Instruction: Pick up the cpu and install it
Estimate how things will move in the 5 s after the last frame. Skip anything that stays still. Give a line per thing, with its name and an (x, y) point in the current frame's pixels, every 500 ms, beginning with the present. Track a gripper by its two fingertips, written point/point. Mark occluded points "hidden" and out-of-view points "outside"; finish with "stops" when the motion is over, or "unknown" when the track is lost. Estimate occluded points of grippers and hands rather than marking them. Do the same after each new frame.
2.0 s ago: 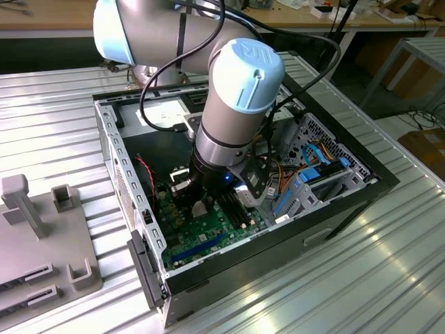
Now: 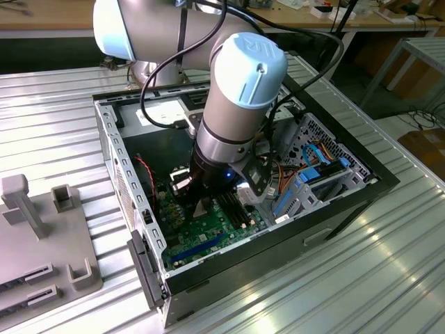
gripper: (205, 205)/(191, 209) (205, 203)/(192, 208) (204, 204)/(198, 206) (204, 204)/(204, 204) (207, 204)/(207, 204) (207, 204)/(207, 205) (207, 205)/(207, 205) (208, 203)/(207, 203) (206, 202)/(206, 202) (198, 207)/(198, 207) (197, 206)/(197, 206)

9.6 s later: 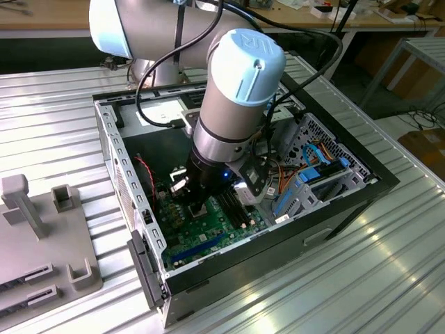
gripper: (195, 208)/(194, 208) (196, 208)/(196, 208) (197, 208)/(196, 208) (197, 205)/(197, 205) (201, 204)/(201, 204) (202, 204)/(201, 204) (203, 201)/(203, 202) (210, 199)/(209, 199) (210, 201)/(209, 201) (209, 204)/(208, 204) (209, 206)/(209, 206)

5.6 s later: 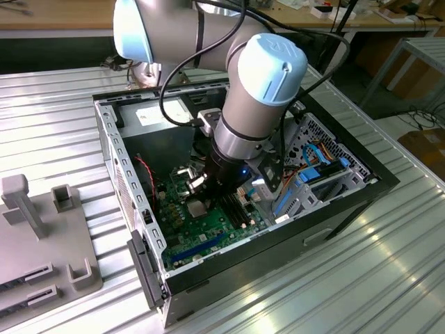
gripper: (209, 205)/(209, 205) (206, 205)/(205, 205) (203, 206)/(203, 206) (201, 207)/(201, 207) (200, 209)/(200, 209) (201, 208)/(200, 208) (202, 204)/(201, 204) stops

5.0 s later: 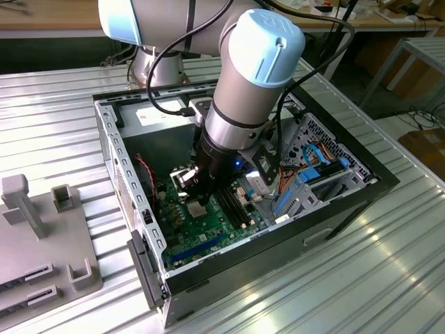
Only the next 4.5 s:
gripper: (202, 201)/(202, 201) (202, 201)/(202, 201) (202, 201)/(202, 202) (204, 198)/(203, 198) (205, 195)/(205, 195) (206, 195)/(206, 195) (207, 196)/(206, 196) (207, 197)/(207, 197) (208, 197)/(207, 197) (213, 195)/(213, 195)

